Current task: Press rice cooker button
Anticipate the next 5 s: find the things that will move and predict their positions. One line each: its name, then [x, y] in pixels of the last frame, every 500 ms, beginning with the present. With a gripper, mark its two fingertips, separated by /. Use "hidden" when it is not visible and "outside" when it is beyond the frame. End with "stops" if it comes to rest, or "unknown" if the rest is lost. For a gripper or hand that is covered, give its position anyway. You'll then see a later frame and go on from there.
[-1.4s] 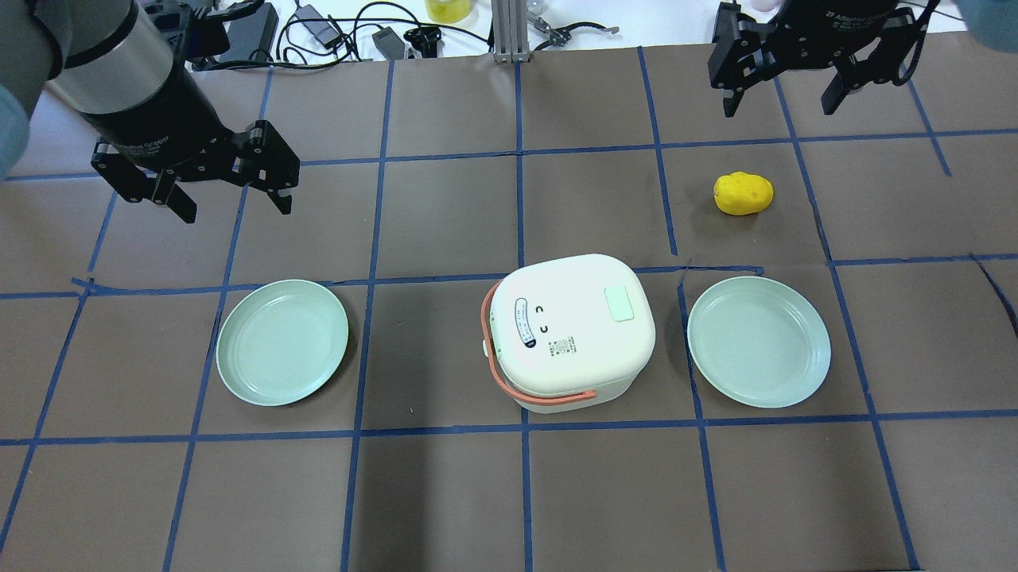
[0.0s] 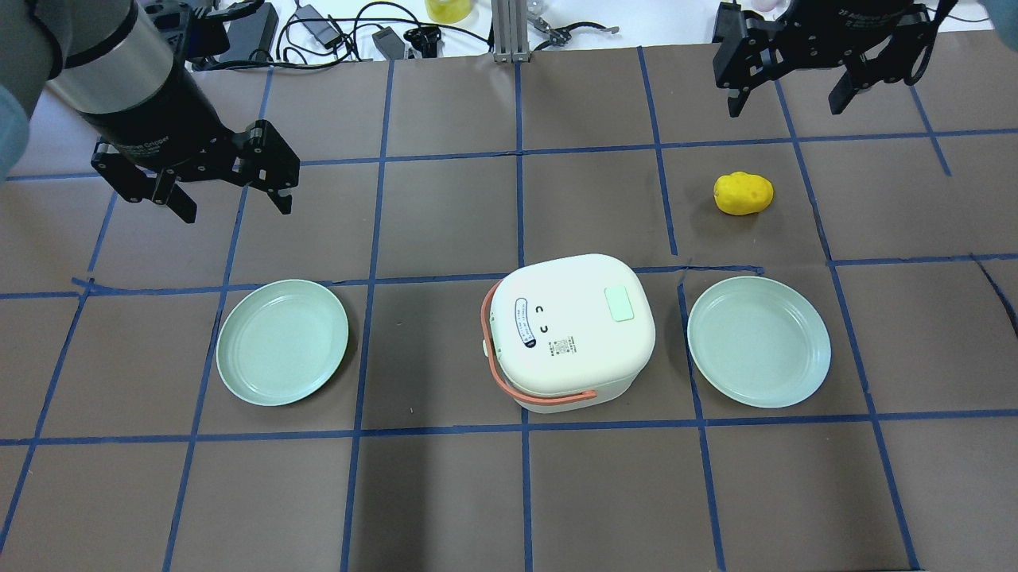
white rice cooker lid: [573, 324] [573, 324] [573, 324] [573, 324] [573, 324] [573, 324] [573, 324] [569, 323] [542, 312] [515, 301] [506, 297]
robot's right gripper: [736, 109]/[830, 107] [736, 111]/[830, 110] [749, 125]/[806, 125] [748, 167]/[748, 167] [666, 247]/[666, 247] [627, 281]/[627, 281] [619, 293]/[619, 293] [619, 292]/[620, 291] [606, 241]/[668, 237] [676, 163]/[770, 157] [737, 123]/[834, 114]

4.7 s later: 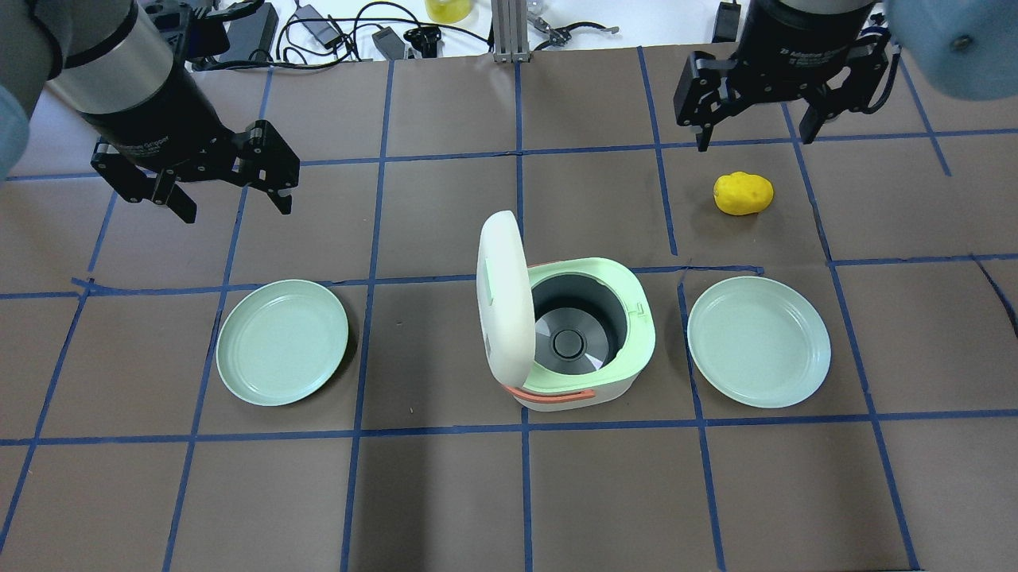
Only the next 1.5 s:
robot's right gripper: [705, 143]/[801, 136] [741, 121]/[837, 110] [739, 120]/[835, 111] [711, 125]/[803, 122]

